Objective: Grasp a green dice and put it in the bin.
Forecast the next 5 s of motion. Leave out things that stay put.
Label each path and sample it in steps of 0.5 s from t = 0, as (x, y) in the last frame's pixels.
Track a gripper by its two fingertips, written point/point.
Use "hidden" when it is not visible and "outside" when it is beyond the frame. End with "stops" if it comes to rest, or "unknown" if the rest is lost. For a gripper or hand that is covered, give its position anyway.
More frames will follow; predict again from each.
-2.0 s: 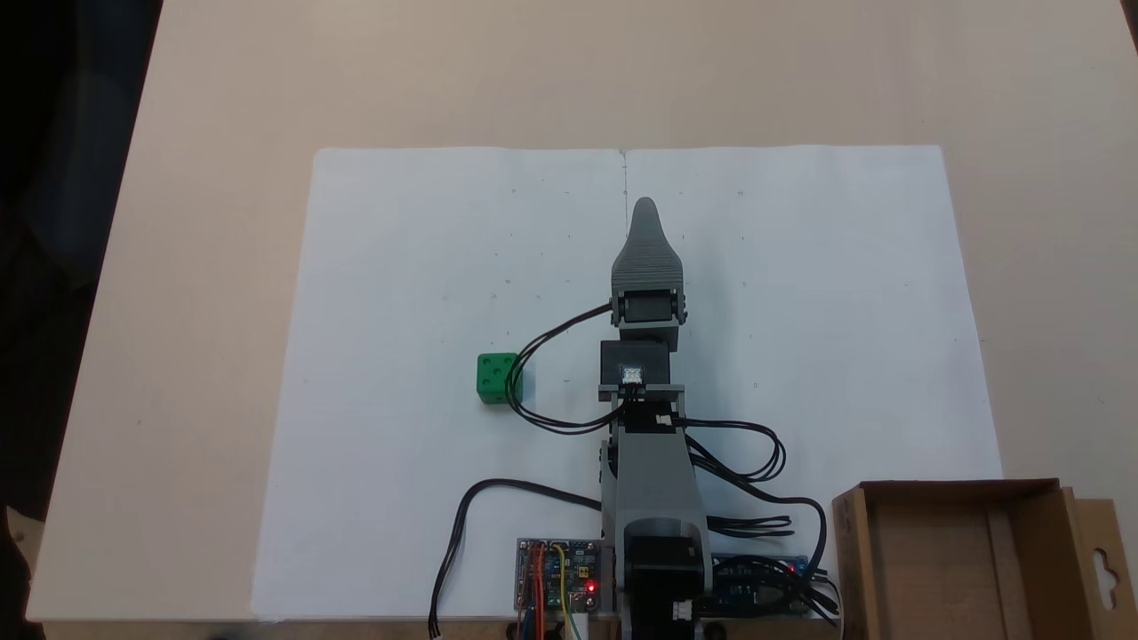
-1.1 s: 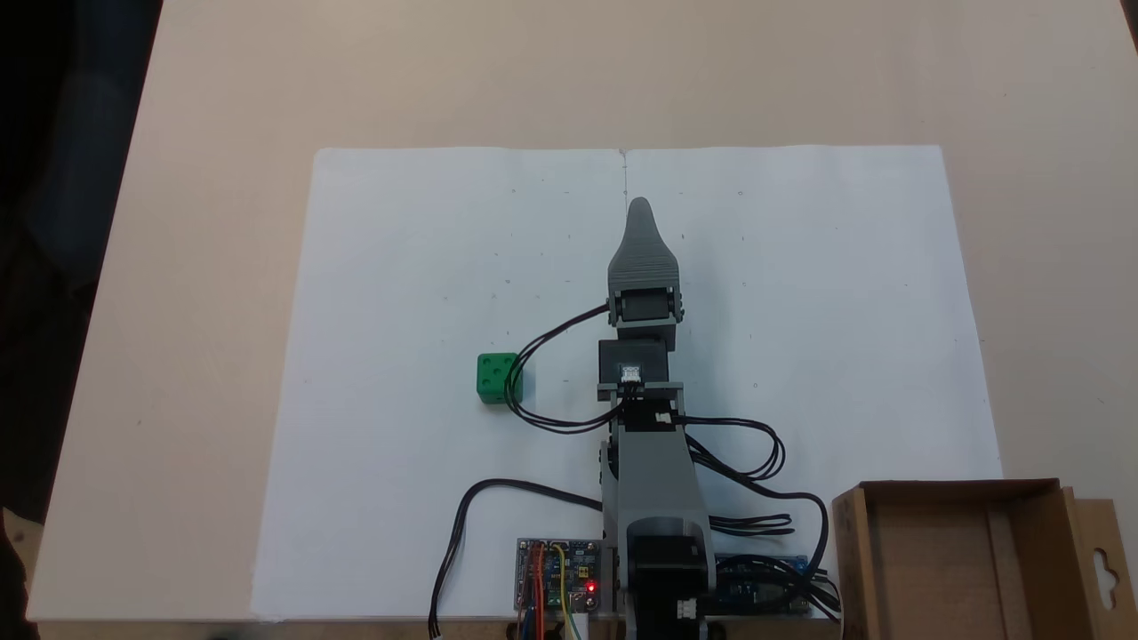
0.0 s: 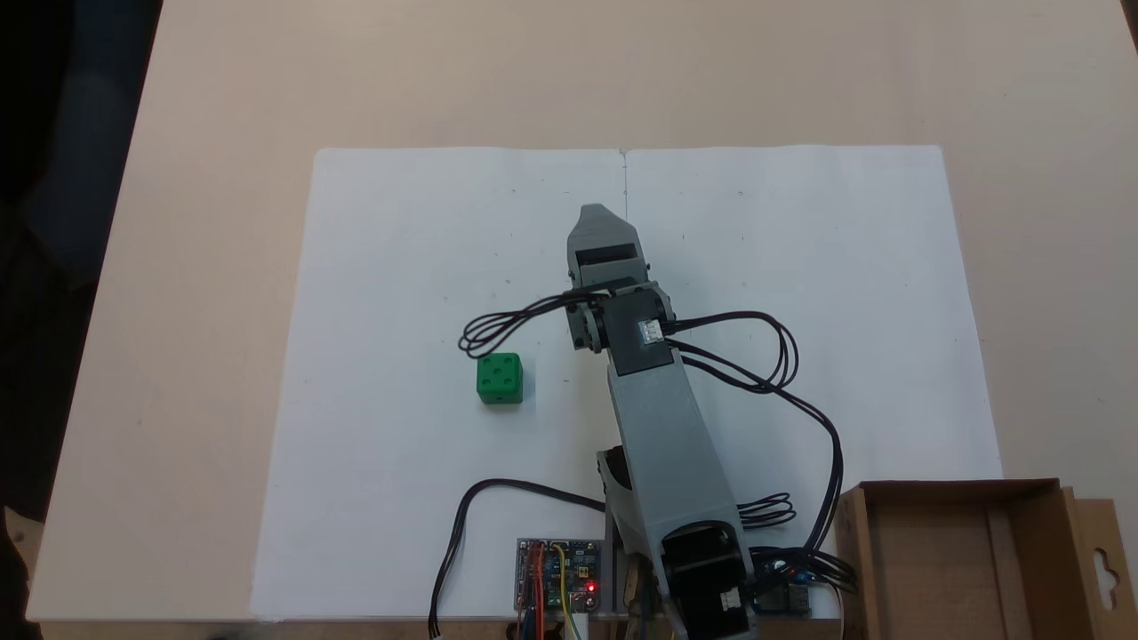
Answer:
gray robot gripper: (592, 208)/(594, 220) (597, 195)/(598, 213) (565, 226)/(566, 249) (542, 242)/(546, 269) (519, 263)/(524, 297) (494, 288)/(501, 329) (469, 313)/(478, 361) (480, 331)/(478, 380) (490, 348)/(478, 399) (501, 363)/(486, 414) (511, 370)/(503, 422)

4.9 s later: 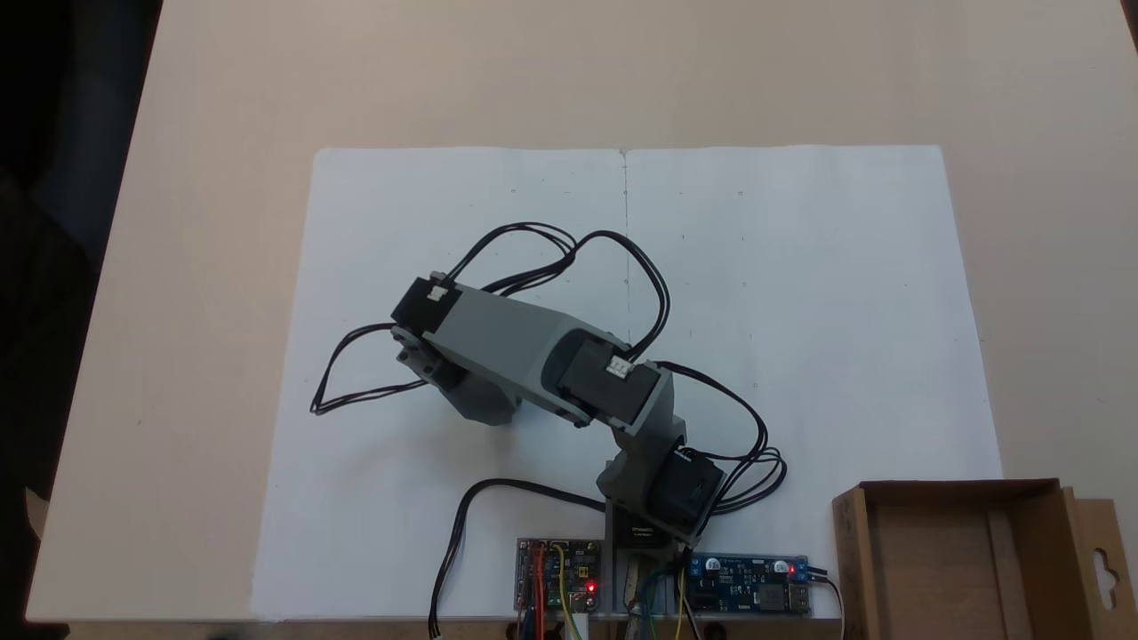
gray robot gripper: (510, 370)/(501, 421) (516, 373)/(508, 425) (518, 379)/(511, 425) (513, 369)/(507, 405) (538, 275)/(540, 315) (700, 224)/(690, 260) (930, 307)/(893, 328) (1007, 487)/(963, 490) (992, 546)/(932, 541) (1012, 459)/(956, 464) (1043, 343)/(996, 362)

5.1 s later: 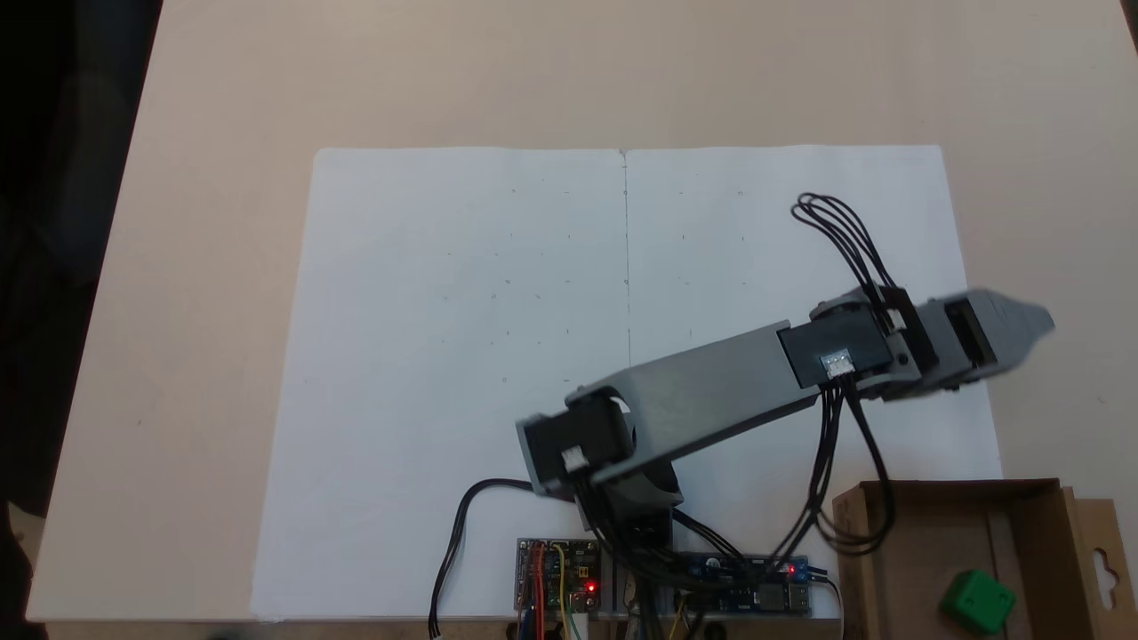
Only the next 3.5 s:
gray robot gripper: (1049, 320)/(1005, 341) (834, 85)/(822, 112) (649, 73)/(649, 91) (658, 131)/(658, 146) (664, 183)/(664, 195) (660, 206)/(660, 217) stops

